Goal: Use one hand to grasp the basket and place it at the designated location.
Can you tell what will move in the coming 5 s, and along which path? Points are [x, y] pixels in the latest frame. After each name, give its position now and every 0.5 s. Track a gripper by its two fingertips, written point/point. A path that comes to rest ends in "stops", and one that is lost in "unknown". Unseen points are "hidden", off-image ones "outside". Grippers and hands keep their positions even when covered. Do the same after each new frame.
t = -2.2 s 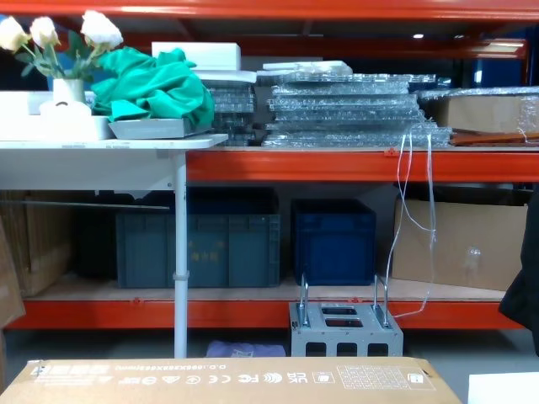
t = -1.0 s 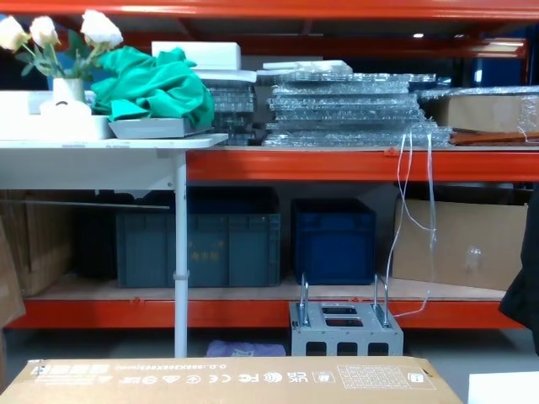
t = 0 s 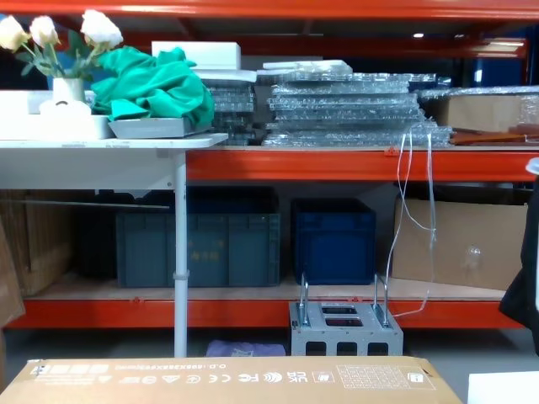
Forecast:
clear plastic basket with brown handle: [536, 210] [512, 223] [483, 234] [449, 263] [422, 293] [400, 312] [379, 329] [358, 345] [353, 360] [348, 376] [341, 385]
black robot gripper: outside outside outside outside [511, 205]/[524, 219] [484, 241]/[499, 257] [451, 286]/[468, 305] [417, 332]/[436, 353] [390, 373]/[406, 393] [380, 402]/[395, 402] [384, 402]/[400, 402]

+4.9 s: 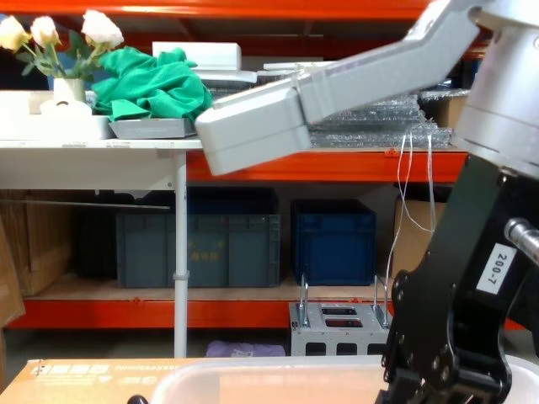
clear plastic basket with brown handle: [341, 383] [341, 391] [344, 396] stops
black robot gripper: [383, 402]/[399, 402] [386, 402]/[403, 402] [379, 402]/[409, 402] [381, 377]/[422, 398] [394, 333]/[438, 387] [408, 288]/[453, 376] [423, 239]/[470, 312] [427, 231]/[473, 300] [414, 267]/[456, 347] [395, 313]/[433, 396] [380, 358]/[418, 401]

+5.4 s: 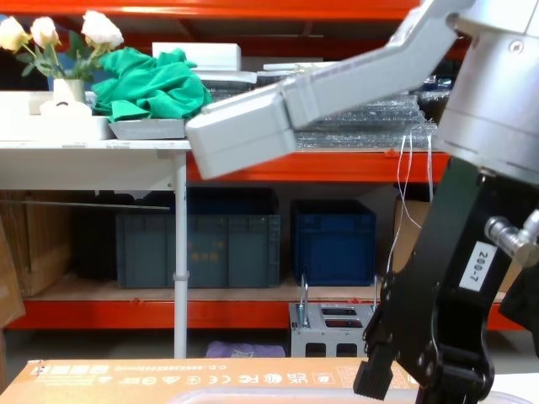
clear plastic basket with brown handle: [345, 397] [345, 397] [345, 397] [345, 397] [347, 393] [354, 375] [358, 338] [410, 307] [455, 279] [497, 257] hidden
black robot gripper: [368, 394]/[406, 402] [371, 402]/[404, 402] [376, 402]/[397, 402] [379, 402]/[394, 402] [384, 402]/[400, 402] [400, 396]/[418, 402] [436, 313]/[449, 333] [506, 237]/[513, 253] outside outside outside

